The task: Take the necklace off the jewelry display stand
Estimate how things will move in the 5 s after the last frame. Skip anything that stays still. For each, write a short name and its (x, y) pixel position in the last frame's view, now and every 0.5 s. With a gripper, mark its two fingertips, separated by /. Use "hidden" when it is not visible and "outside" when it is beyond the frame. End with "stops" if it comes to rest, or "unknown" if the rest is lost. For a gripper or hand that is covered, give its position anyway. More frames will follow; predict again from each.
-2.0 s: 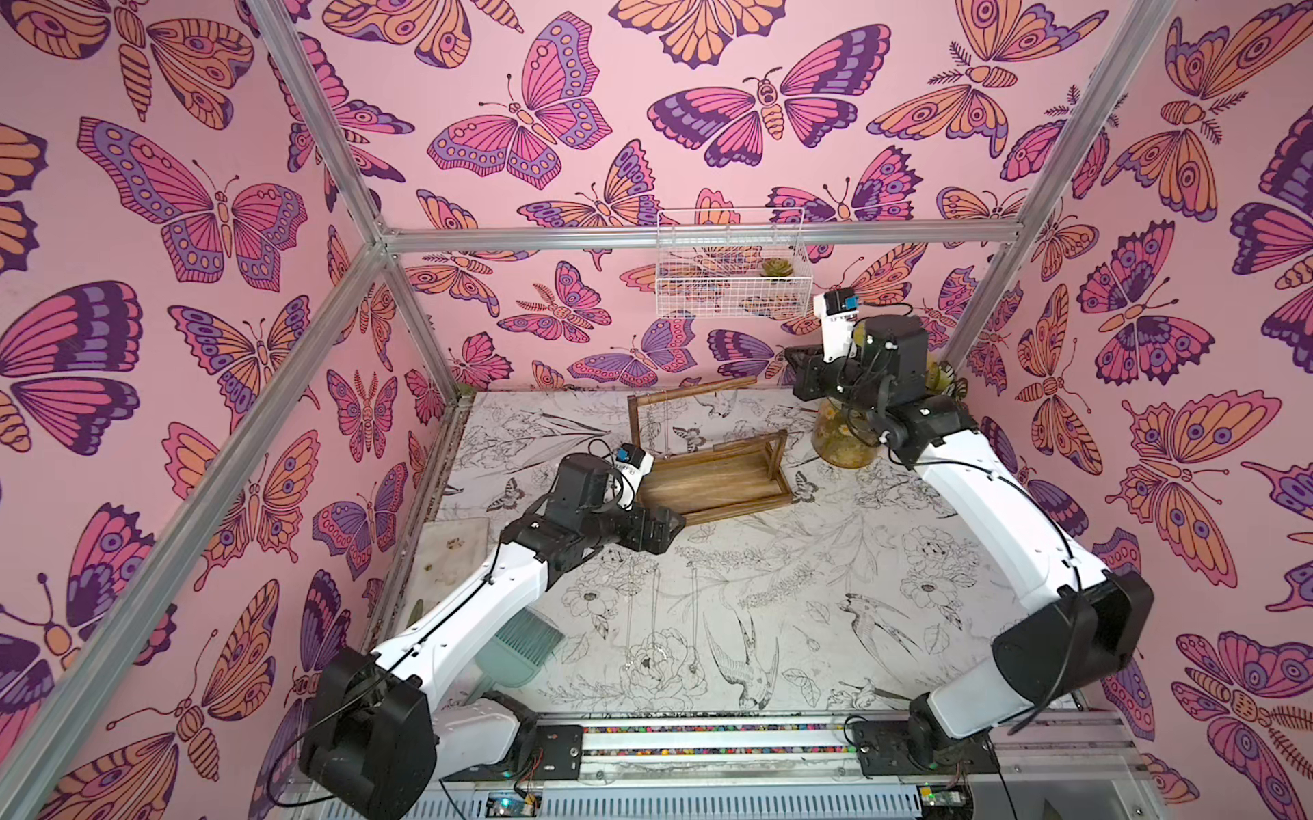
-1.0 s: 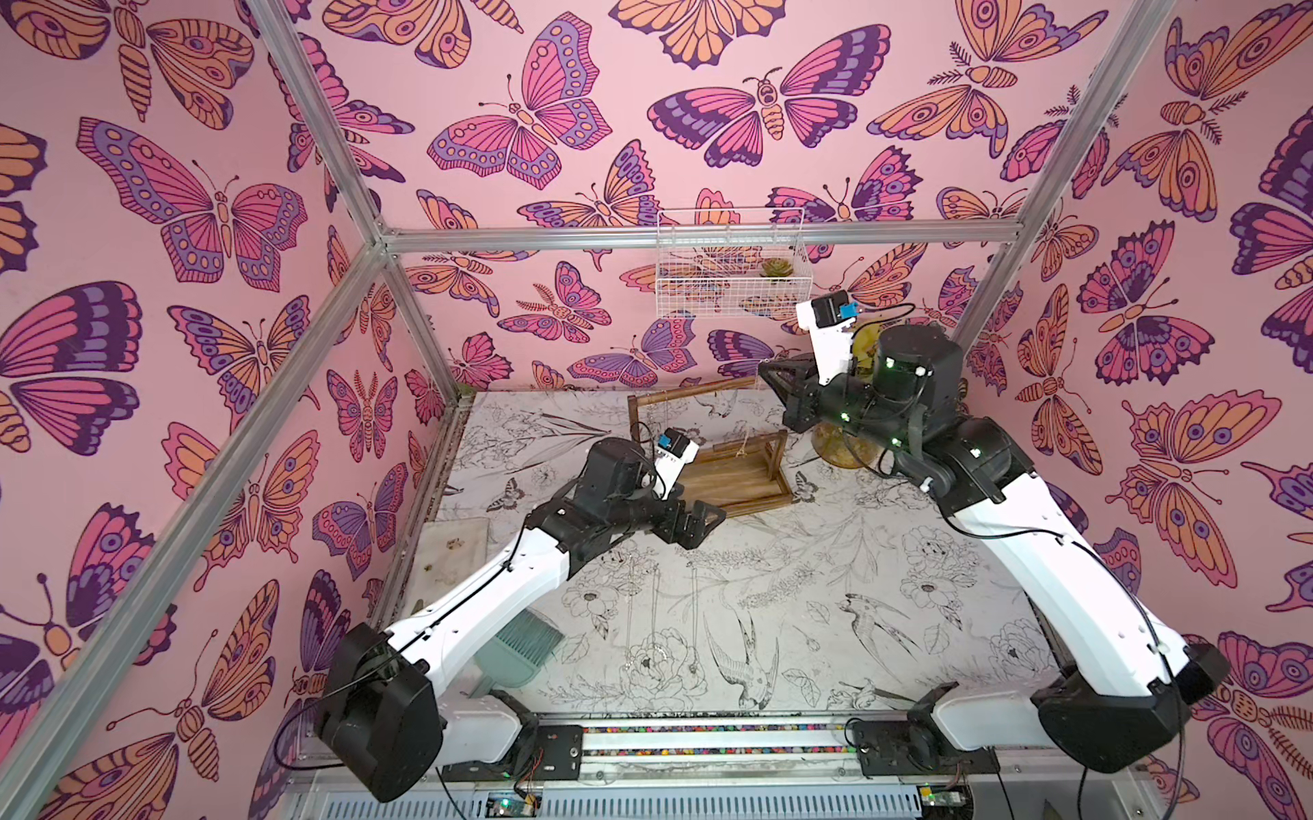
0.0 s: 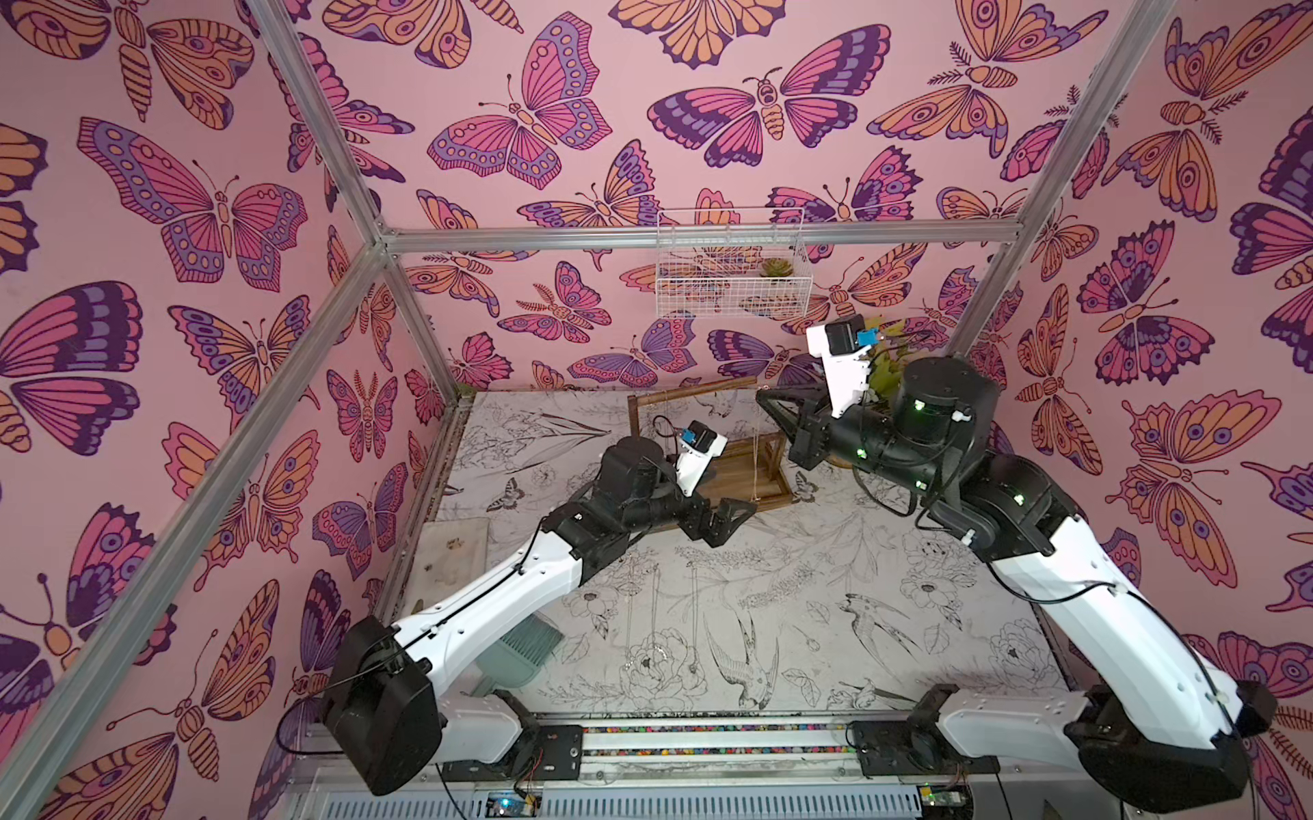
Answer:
thin gold chain necklace: (755, 457) (755, 458) (755, 459) (758, 456) (760, 452) (761, 451) (761, 451) (759, 452) (753, 459) (744, 481) (739, 521)
robot's left gripper: (718, 474)/(756, 509) (733, 478)/(768, 520) (756, 467)/(783, 508) (762, 474)/(778, 498) (762, 480)/(774, 498) (763, 484)/(770, 496) (762, 490)/(767, 496) (756, 489)/(759, 493) (755, 492)/(757, 495) (740, 513)/(742, 515) (734, 566)/(736, 568)
robot's right gripper: (757, 395)/(758, 395) (762, 398)/(763, 397) (762, 398)/(763, 397) (766, 390)/(767, 389) (767, 389)/(768, 388) (768, 388)/(769, 388) (768, 388)/(769, 388) (765, 393)/(766, 392) (762, 396)/(763, 395) (748, 425)/(749, 425) (741, 461)/(742, 461)

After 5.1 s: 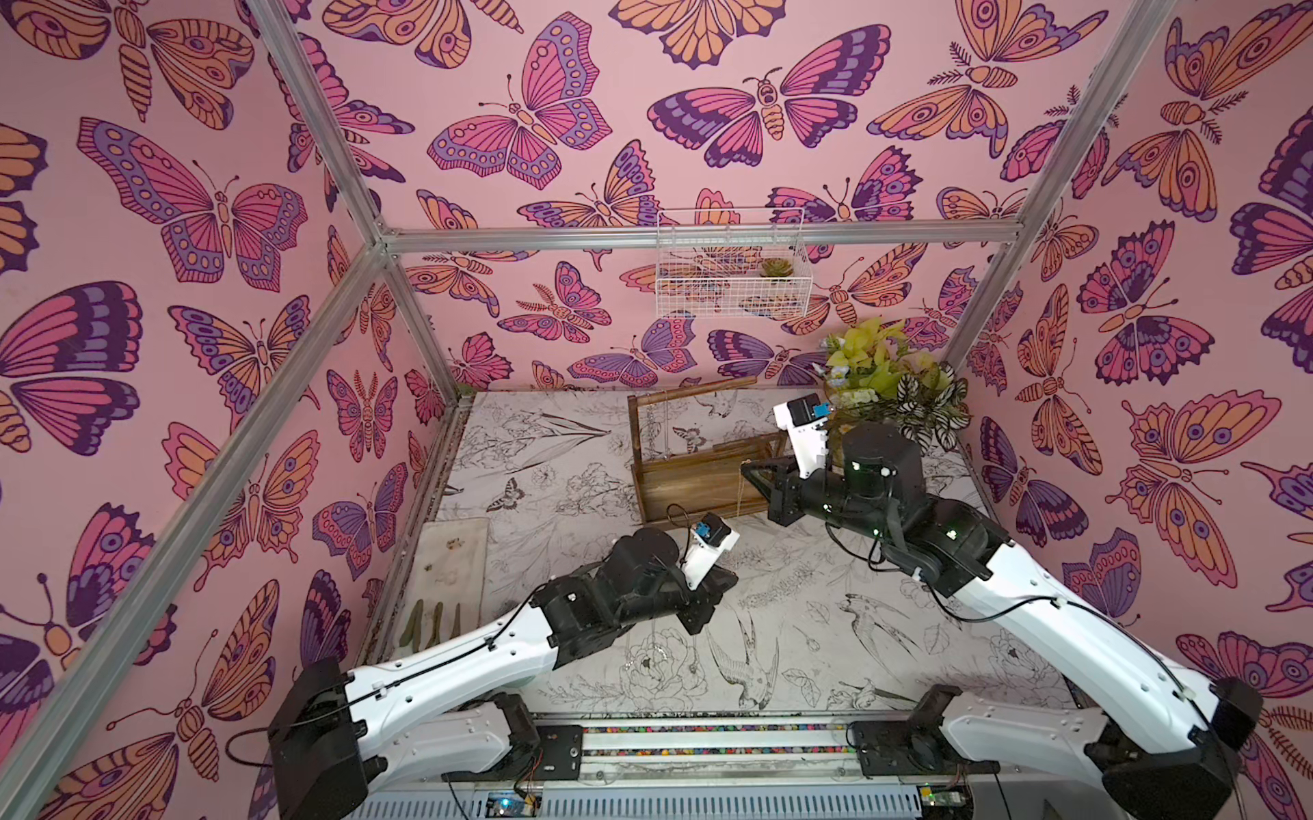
thin gold chain necklace: (739, 529) (736, 568) (736, 599) (734, 616) (732, 623) (731, 631) stops
robot's left gripper: (734, 577)/(736, 579) (733, 612)/(735, 614) (731, 645)/(733, 648) (728, 654)/(730, 656) (727, 661)/(729, 663) (726, 667)/(728, 669) stops
robot's right gripper: (742, 469)/(743, 468) (743, 509)/(744, 509) (741, 538)/(742, 538) (738, 556)/(739, 556) (730, 561)/(731, 560) (726, 567)/(727, 567) (727, 574)/(728, 573) (728, 579)/(729, 578) (726, 580)/(727, 579) stops

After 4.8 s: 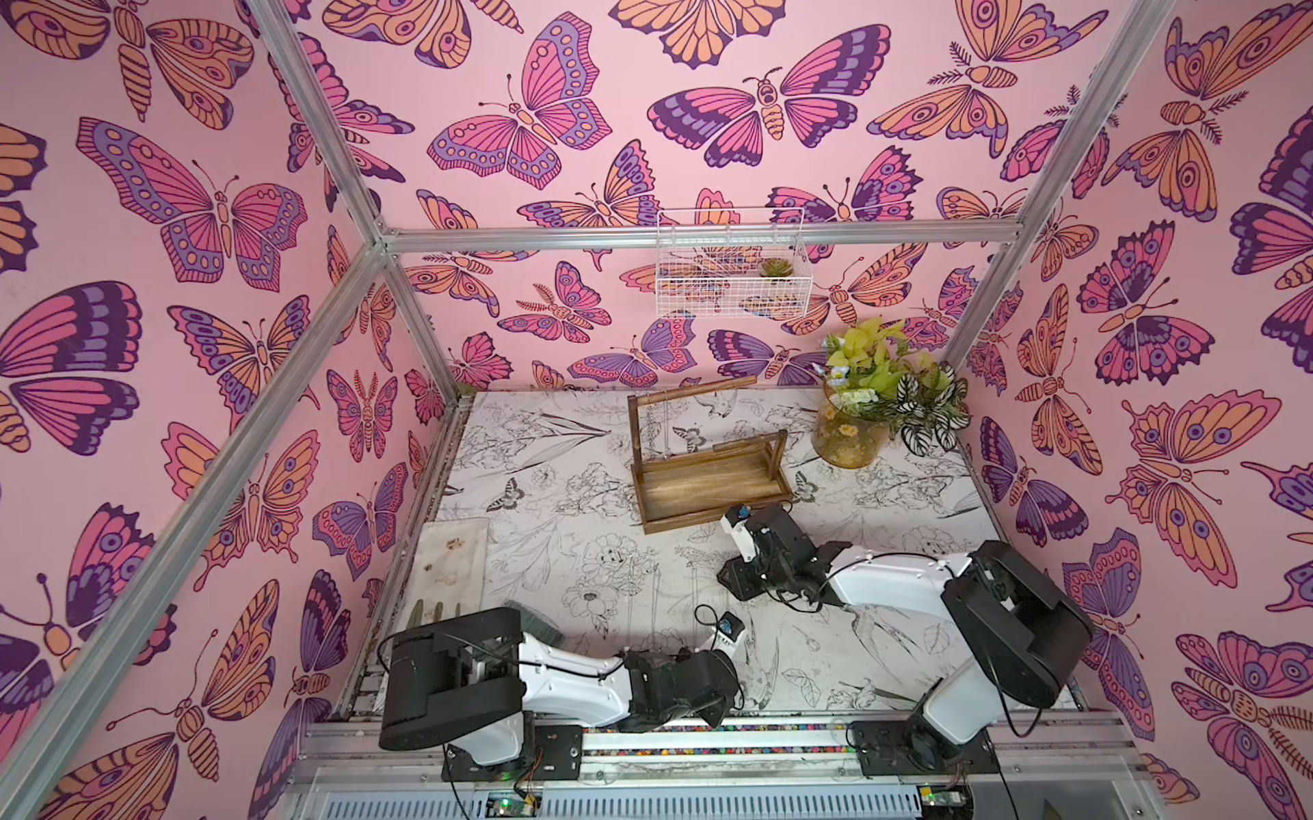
robot's left gripper: (728, 674)/(731, 676) (724, 671)/(738, 683) (717, 663)/(745, 689) (696, 643)/(737, 677) (651, 578)/(701, 602) (632, 530)/(682, 545) (620, 525)/(668, 535) (618, 532)/(665, 541) (617, 536)/(664, 545) stops
robot's right gripper: (718, 579)/(732, 573) (716, 580)/(735, 572) (713, 580)/(741, 568) (710, 560)/(743, 547) (732, 518)/(765, 511) (726, 458)/(755, 455) (680, 431)/(703, 426) (670, 423)/(689, 418) (662, 416)/(677, 411) (658, 418)/(671, 415) (657, 406)/(666, 404)

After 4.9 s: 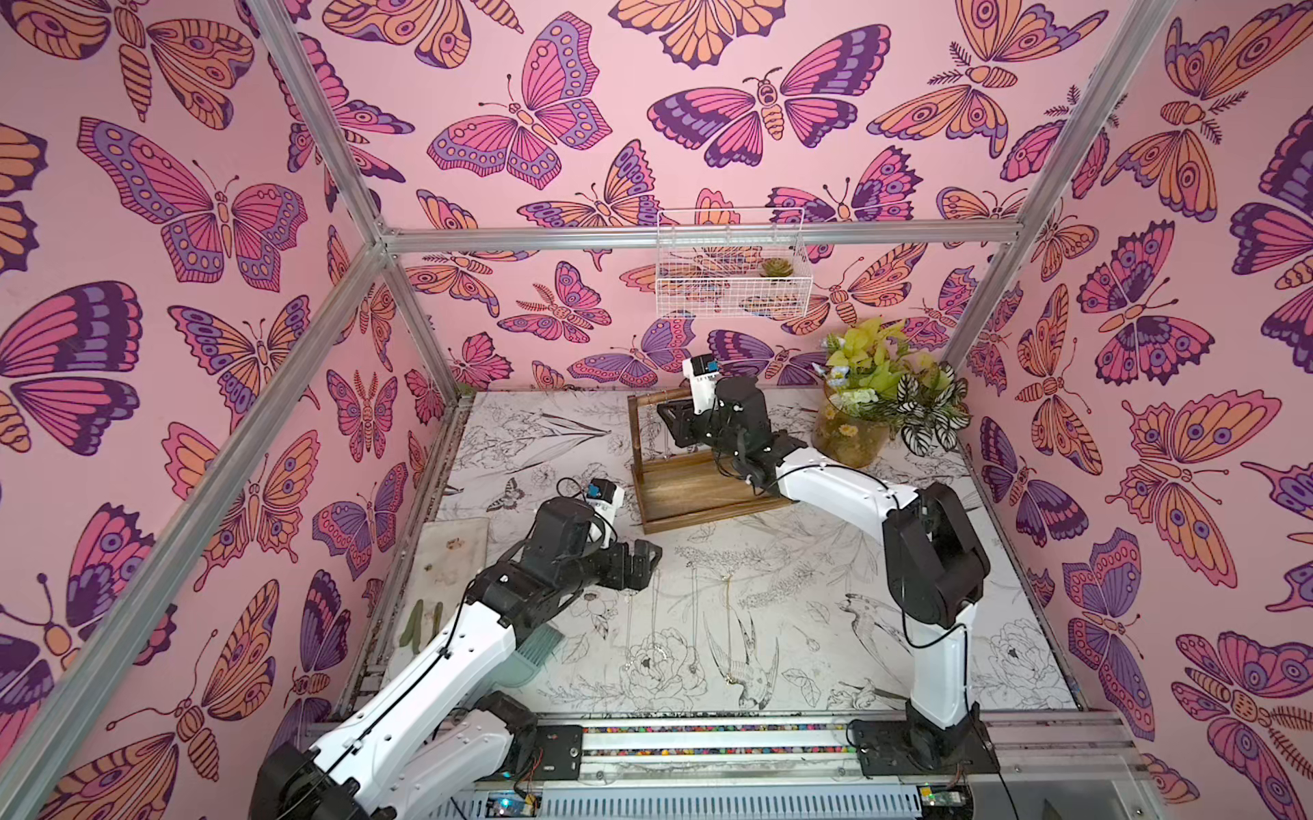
thin silver chain necklace: (667, 437) (667, 437) (667, 437) (679, 438) (707, 434) (733, 429) (751, 427) (765, 424) (774, 414) (784, 407) (791, 424)
robot's left gripper: (612, 543)/(660, 552) (611, 545)/(659, 554) (611, 546)/(658, 554) (611, 547)/(658, 555) (611, 547)/(658, 556) (613, 548)/(660, 557) (613, 548)/(660, 558) (615, 549)/(662, 559) (621, 544)/(667, 555) (645, 528)/(690, 544) (688, 499)/(730, 525)
robot's right gripper: (657, 408)/(667, 405) (659, 406)/(662, 405) (663, 404)/(664, 404) (677, 402)/(678, 401) (709, 397)/(710, 397) (737, 386)/(738, 386) (755, 386)/(756, 386) (768, 381)/(769, 381) (778, 359)/(779, 359) (790, 340)/(792, 340) (796, 358)/(797, 358)

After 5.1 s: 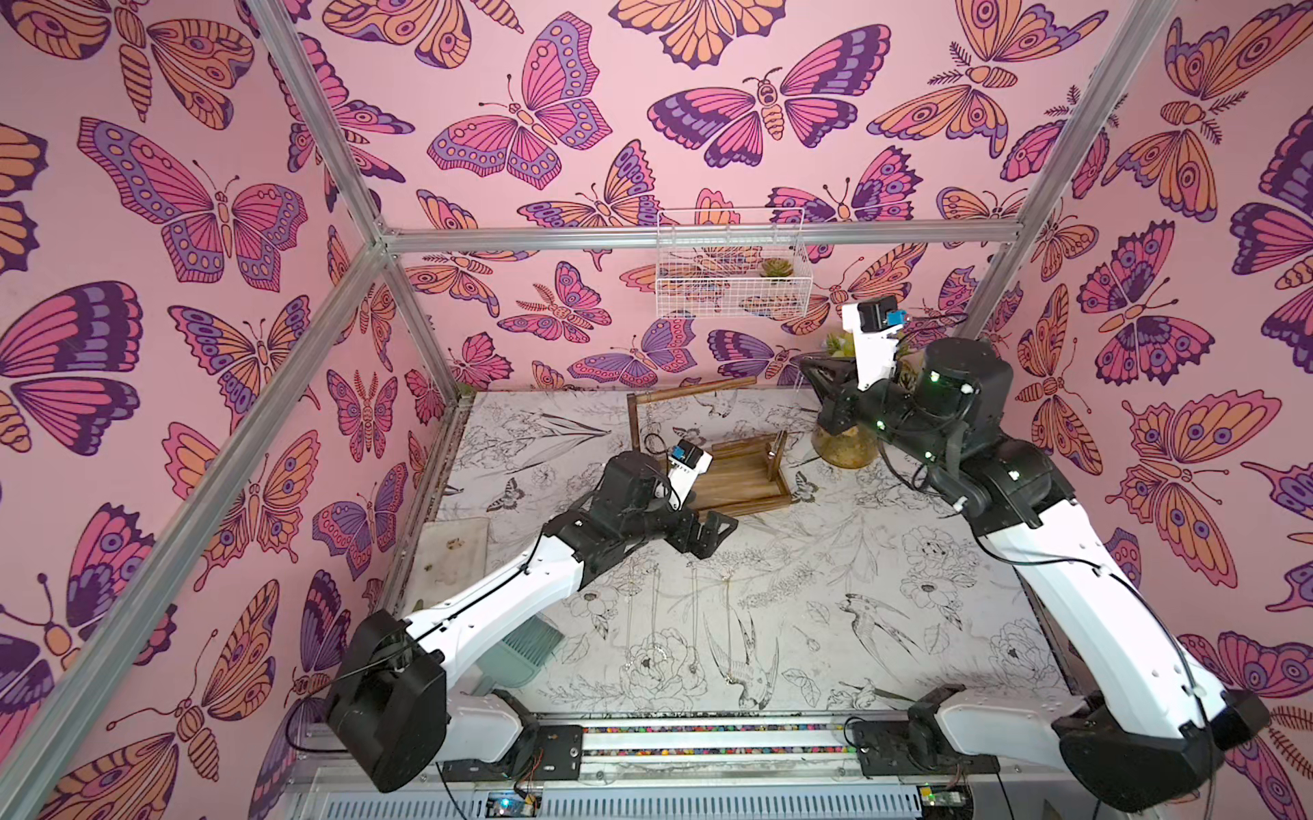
thin silver chain necklace: (792, 428) (804, 465) (813, 487) (815, 494) (817, 494) (817, 494) (817, 494) (804, 515) (793, 542) (784, 565) (778, 586)
robot's left gripper: (696, 497)/(736, 524) (746, 491)/(778, 532) (782, 489)/(807, 538) (807, 507)/(821, 541) (812, 515)/(821, 534) (814, 517)/(819, 529) (814, 519)/(816, 524) (804, 553)/(807, 558) (792, 586)/(796, 590) (777, 610)/(781, 614) (775, 632)/(778, 636)
robot's right gripper: (800, 363)/(802, 363) (815, 404)/(816, 404) (822, 434)/(823, 434) (824, 440)/(825, 439) (826, 438)/(827, 438) (826, 438)/(827, 437) (824, 438)/(825, 438) (803, 466)/(804, 466) (793, 489)/(794, 488) (784, 513)/(785, 513) (777, 530)/(778, 530)

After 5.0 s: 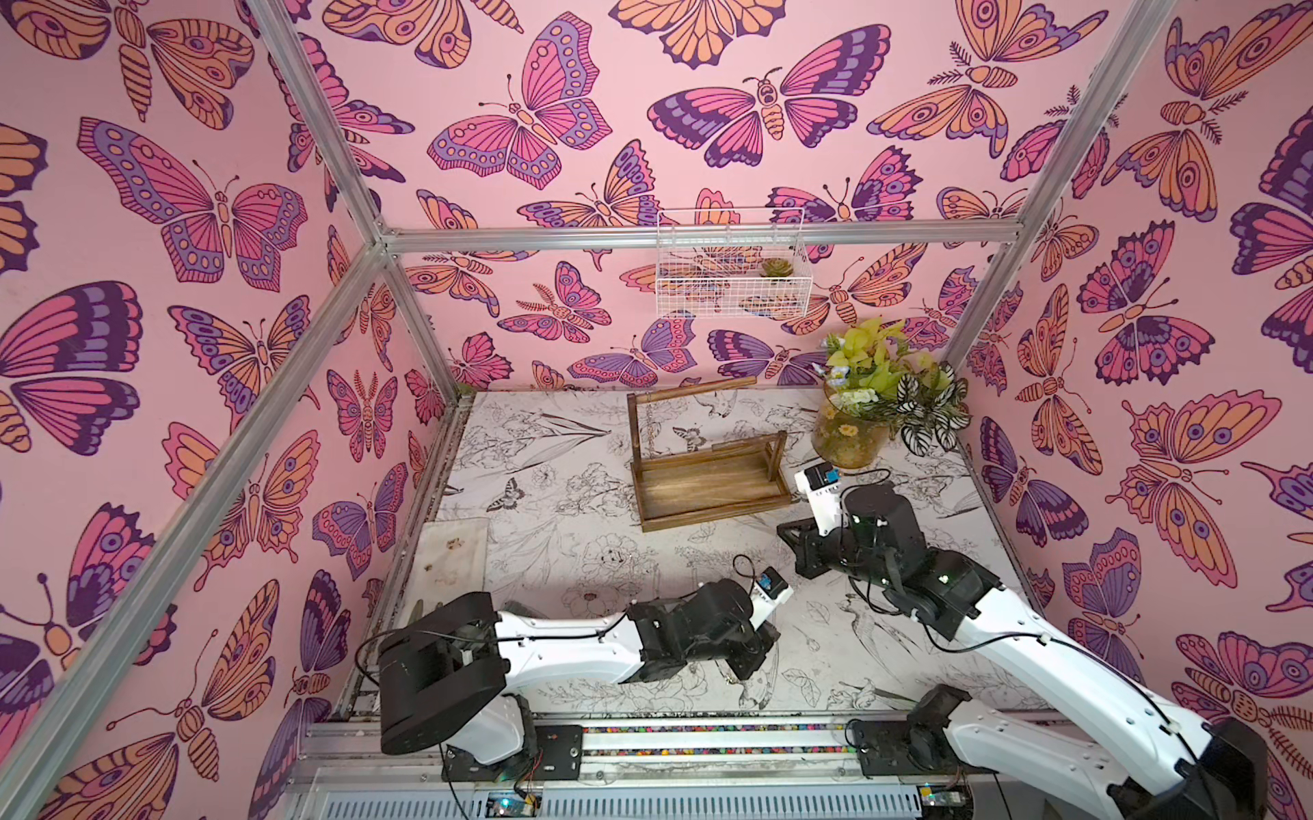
thin silver chain necklace: (778, 586) (771, 605) (767, 621) (766, 630) (764, 635) stops
robot's left gripper: (775, 632)/(778, 636) (774, 650)/(778, 654) (771, 662)/(775, 666) (771, 671)/(775, 675) (768, 672)/(773, 677) (768, 672)/(773, 677) (767, 673)/(772, 678) (764, 675)/(771, 682) (761, 675)/(774, 689) (751, 668)/(778, 696) (734, 642)/(770, 678)
robot's right gripper: (777, 530)/(778, 530) (768, 547)/(769, 546) (765, 565)/(766, 564) (761, 569)/(762, 568) (757, 575)/(758, 575) (755, 582)/(756, 582) (757, 588)/(757, 588) (756, 586)/(758, 586) (751, 586)/(761, 583) (746, 586)/(771, 579) (747, 569)/(778, 561)

